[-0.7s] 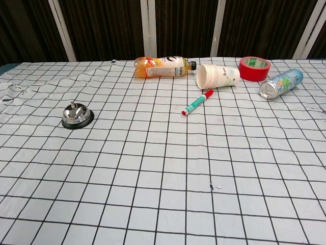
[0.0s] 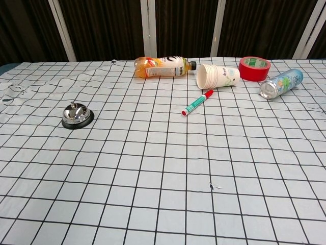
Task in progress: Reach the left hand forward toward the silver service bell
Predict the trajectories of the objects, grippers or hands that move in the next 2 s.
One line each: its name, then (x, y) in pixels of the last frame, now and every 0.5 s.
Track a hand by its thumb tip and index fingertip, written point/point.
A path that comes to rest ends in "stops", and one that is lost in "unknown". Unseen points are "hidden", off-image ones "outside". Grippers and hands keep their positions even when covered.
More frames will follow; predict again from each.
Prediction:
left robot hand: outside (3, 86)/(35, 64) (56, 100)/(79, 84) (84, 111)/(103, 101) (92, 113)/(108, 105)

